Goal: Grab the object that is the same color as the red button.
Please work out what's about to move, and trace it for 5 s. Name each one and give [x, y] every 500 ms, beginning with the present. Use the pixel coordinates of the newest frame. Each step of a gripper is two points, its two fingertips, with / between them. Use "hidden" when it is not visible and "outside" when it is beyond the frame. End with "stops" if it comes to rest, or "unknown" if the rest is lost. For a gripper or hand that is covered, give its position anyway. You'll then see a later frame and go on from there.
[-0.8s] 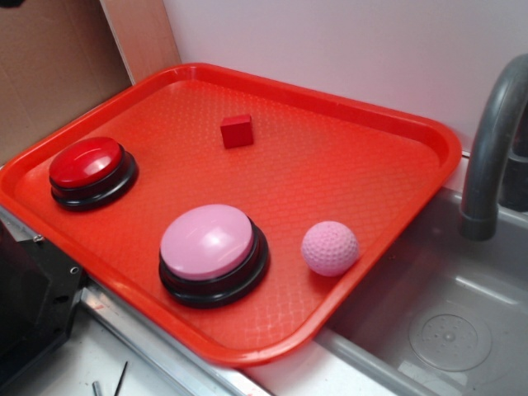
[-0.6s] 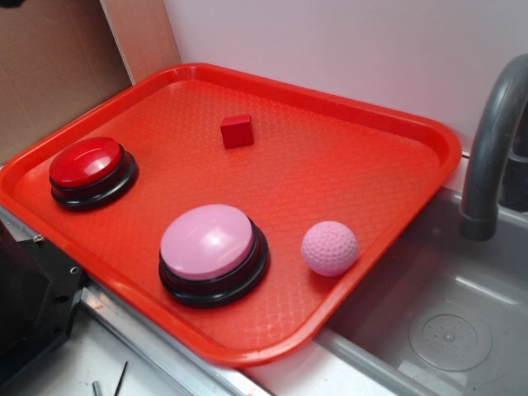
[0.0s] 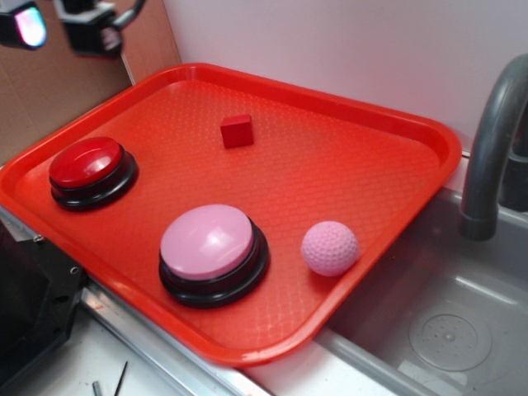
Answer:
small red cube: [237, 131] [237, 131] [237, 131] [237, 131] [237, 131] [237, 131] [238, 133] [238, 109] [227, 73] [198, 35] [178, 9]
robot's right gripper: [42, 45]/[105, 53] [130, 70]/[194, 42] [130, 70]/[193, 41] [183, 94]/[246, 84] [222, 121]/[281, 112] [222, 145]/[279, 136] [231, 147]/[276, 139] [231, 117]/[280, 120] [229, 79]/[266, 98] [203, 53]/[241, 65] [183, 22]/[225, 24]

